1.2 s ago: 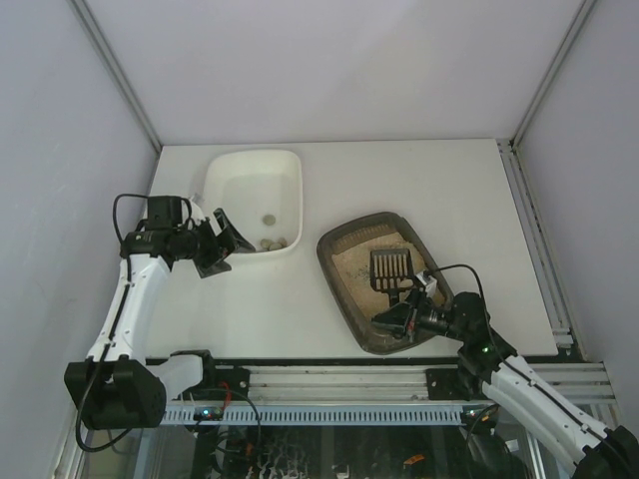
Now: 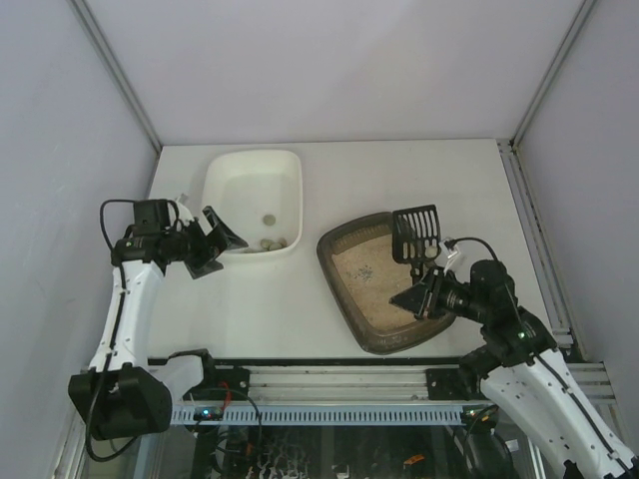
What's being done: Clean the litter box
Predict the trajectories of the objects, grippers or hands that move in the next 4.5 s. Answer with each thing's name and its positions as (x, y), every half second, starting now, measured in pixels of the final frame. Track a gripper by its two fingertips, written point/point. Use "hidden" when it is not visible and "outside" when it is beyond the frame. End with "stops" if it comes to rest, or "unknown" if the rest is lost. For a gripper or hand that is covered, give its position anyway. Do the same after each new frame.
black slotted litter scoop: (417, 249) (354, 206) (280, 181) (254, 187) (284, 191) (362, 218) (383, 260) (380, 276) (373, 280) (373, 280)
small grey-brown litter clump: (431, 251) (352, 210) (271, 189) (236, 201) (219, 214) stops
robot's left gripper: (222, 265)/(245, 244) (185, 251)/(207, 226) (166, 258)/(187, 231) (158, 266)/(181, 239) (162, 269)/(185, 243) (176, 271)/(198, 245) (185, 273)/(209, 249) stops
robot's right gripper: (391, 300)/(393, 300) (336, 251)/(338, 251) (264, 206)/(267, 206) (285, 230)/(287, 228) (306, 233)/(309, 231) (387, 270)/(391, 270) (388, 314)/(391, 314) (381, 316)/(385, 316) (378, 314)/(405, 315) (380, 289)/(418, 280)

